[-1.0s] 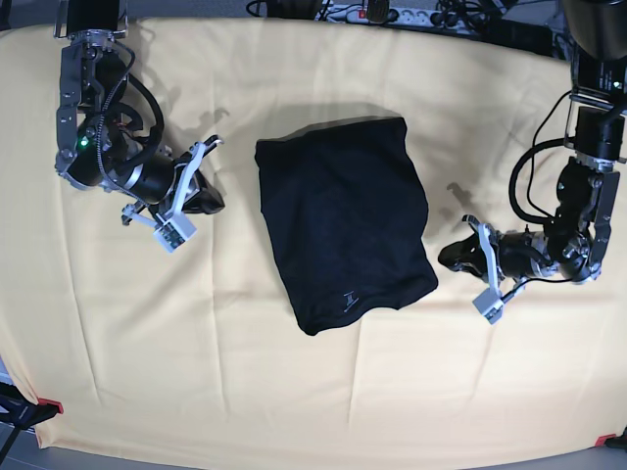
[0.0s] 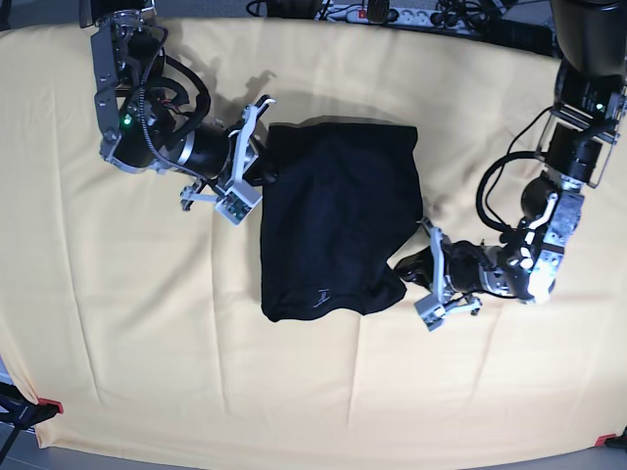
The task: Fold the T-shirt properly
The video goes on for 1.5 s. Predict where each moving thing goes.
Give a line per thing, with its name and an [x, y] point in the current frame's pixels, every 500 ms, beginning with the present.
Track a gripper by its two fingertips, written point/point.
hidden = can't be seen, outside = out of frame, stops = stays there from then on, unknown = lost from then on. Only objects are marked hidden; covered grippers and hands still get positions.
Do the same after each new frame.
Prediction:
robot's left gripper: [388, 273]/[387, 273] [423, 244]/[423, 243] [454, 179]/[454, 179] [481, 65]/[481, 64]
robot's right gripper: [292, 172]/[291, 174] [205, 202]/[204, 203] [143, 122]/[141, 123] [125, 16]/[124, 17]

